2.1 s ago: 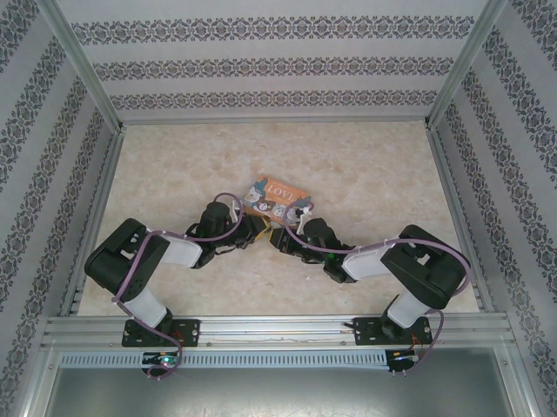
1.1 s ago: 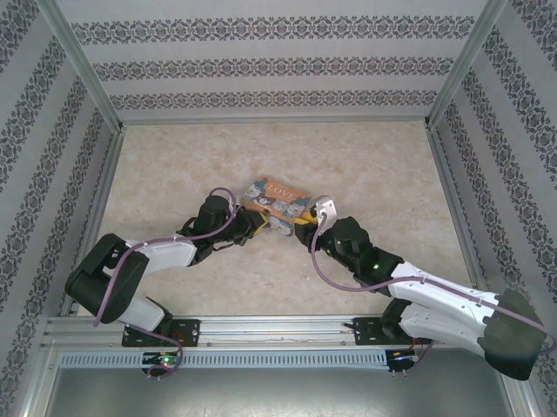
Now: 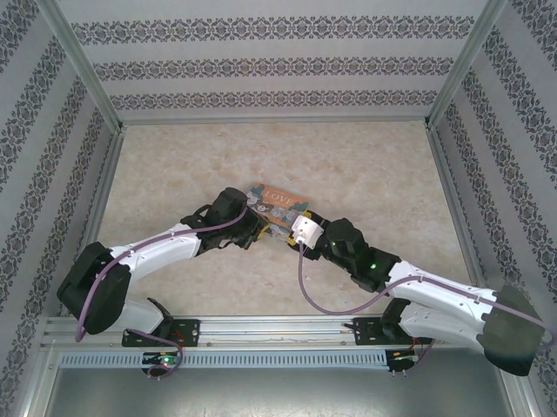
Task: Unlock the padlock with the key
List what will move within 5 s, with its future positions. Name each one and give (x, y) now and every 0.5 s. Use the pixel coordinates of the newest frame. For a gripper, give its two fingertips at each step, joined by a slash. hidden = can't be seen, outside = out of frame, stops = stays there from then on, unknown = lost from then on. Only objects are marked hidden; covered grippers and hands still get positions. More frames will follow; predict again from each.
orange LOVE tin box: (276, 210) (276, 209) (276, 209) (276, 209) (277, 209) (277, 209) (276, 209) (275, 210) (276, 213) (282, 216) (285, 219)
small blue padlock: (265, 233) (265, 234) (265, 234) (265, 234) hidden hidden hidden hidden (271, 239) (283, 242) (292, 245)
small silver key: (265, 240) (266, 241) (266, 241) hidden hidden hidden hidden hidden hidden (288, 249) (298, 250)
robot's left gripper: (266, 228)/(266, 227) (264, 229)/(265, 228) (265, 229)/(265, 228) (265, 229)/(266, 228) (266, 230)/(267, 229) (266, 230)/(266, 228) (265, 230)/(266, 228) (264, 235)/(265, 234) (260, 240)/(264, 234) (243, 226)/(252, 217) (234, 214)/(247, 208)
robot's right gripper: (290, 233)/(299, 218) (280, 240)/(285, 229) (273, 241)/(277, 232) (270, 238)/(273, 232) (268, 237)/(270, 233) (269, 234)/(269, 234) (269, 233)/(269, 233) (269, 238)/(269, 238) (274, 244)/(275, 244) (288, 249)/(288, 249) (300, 247)/(300, 247)

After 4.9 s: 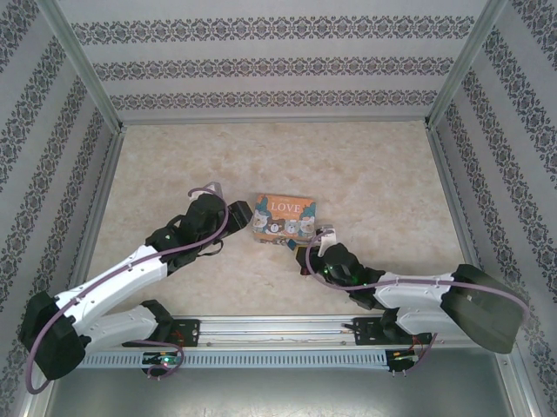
orange LOVE tin box: (284, 219) (289, 221) (291, 221) (291, 221) (291, 221) (291, 221) (288, 219) (281, 217) (275, 215) stops
small silver key: (297, 249) (304, 254) (305, 258) (295, 261) (295, 261) (295, 261) (294, 259) (292, 254) (290, 249) stops
robot's left gripper: (235, 215)/(248, 209) (230, 211)/(244, 205) (228, 210)/(242, 204) (224, 210)/(240, 204) (228, 211)/(249, 204) (253, 211)/(271, 206) (256, 220)/(271, 214) (251, 227)/(266, 220) (247, 230)/(262, 223) (243, 231)/(258, 224) (234, 223)/(250, 217)
robot's right gripper: (297, 248)/(297, 248) (305, 252)/(306, 253) (307, 257)/(307, 258) (305, 253)/(312, 256) (299, 244)/(320, 250) (298, 239)/(318, 246) (295, 229)/(314, 237) (289, 224)/(309, 230) (281, 216)/(300, 220) (281, 214)/(299, 218) (289, 219)/(307, 222)

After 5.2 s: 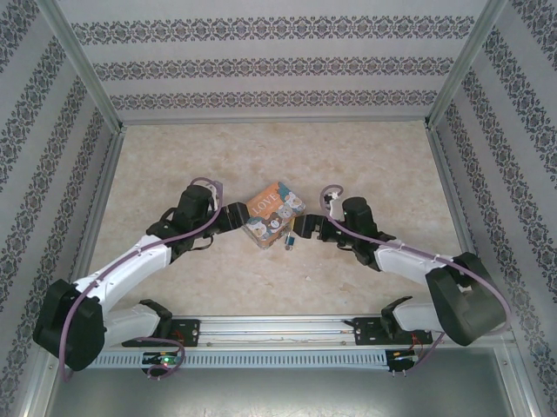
robot's left gripper: (230, 217)/(247, 212) (248, 206)/(259, 205) (261, 211)/(268, 209) (261, 214)/(267, 212) stops
robot's right gripper: (293, 222)/(311, 225) (296, 229)/(310, 231) (294, 233)/(304, 235) (290, 229)/(297, 231) (285, 232)/(291, 233) (284, 231)/(289, 232) (286, 231)/(287, 232) (283, 233)/(286, 234) (280, 233)/(283, 233) (282, 233)/(282, 233) (285, 230)/(285, 230)

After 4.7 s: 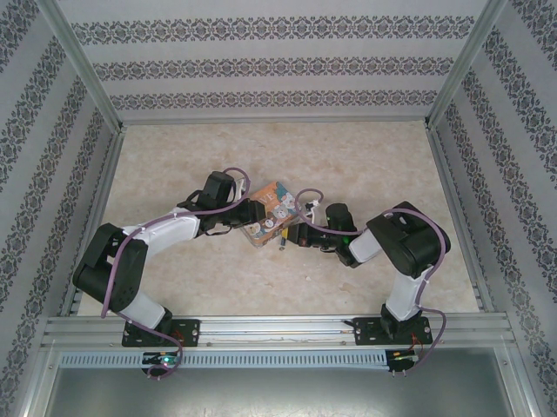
orange LOVE tin box: (270, 215) (265, 214) (264, 213) (262, 213) stops
small blue padlock: (284, 239) (283, 235) (282, 230) (282, 228) (283, 224) (289, 221) (296, 218) (302, 215) (308, 228) (313, 241) (317, 255)
small silver key: (282, 248) (279, 243) (278, 239) (278, 236) (278, 232) (285, 229) (291, 226) (298, 223) (304, 237) (311, 251) (316, 266)
robot's left gripper: (260, 217)/(266, 215) (260, 219)/(266, 216) (261, 219)/(267, 217) (261, 219)/(267, 217) (261, 219)/(267, 216) (261, 219)/(268, 216) (253, 217)/(263, 213) (225, 210)/(245, 210) (196, 206)/(225, 220) (205, 224)/(229, 247) (213, 228)/(234, 254)
robot's right gripper: (283, 233)/(283, 233) (283, 228)/(283, 228) (284, 224)/(284, 224) (284, 221)/(284, 221) (286, 217)/(286, 218) (294, 210)/(294, 210) (300, 208)/(300, 208) (305, 208)/(305, 208) (312, 216)/(312, 216) (320, 229)/(320, 229) (317, 248)/(318, 249)

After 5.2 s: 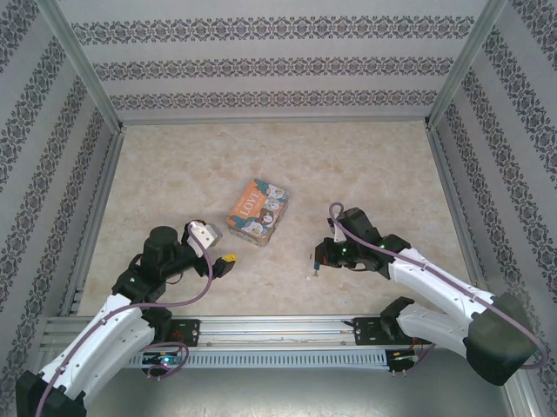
small blue padlock: (315, 263) (314, 275) stops
small silver key: (316, 274) (315, 285) stops
robot's right gripper: (315, 256)/(315, 256) (314, 269)/(314, 269) (310, 273)/(310, 273) (309, 274)/(309, 274) (308, 268)/(314, 269) (316, 244)/(326, 246) (339, 213)/(363, 216) (359, 200)/(392, 201) (358, 200)/(390, 199) (354, 197)/(385, 195) (355, 195)/(385, 193)

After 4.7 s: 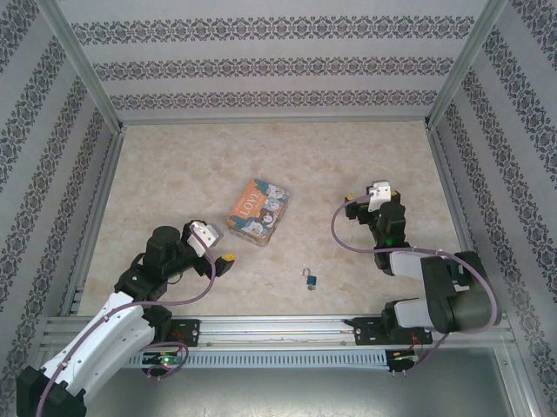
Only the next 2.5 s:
robot's left gripper: (212, 228)/(232, 254) (206, 225)/(228, 249) (177, 211)/(209, 220) (156, 211)/(188, 212) (164, 202)/(194, 203) (164, 189)/(194, 190)
robot's right gripper: (353, 195)/(384, 192) (359, 188)/(389, 188) stops

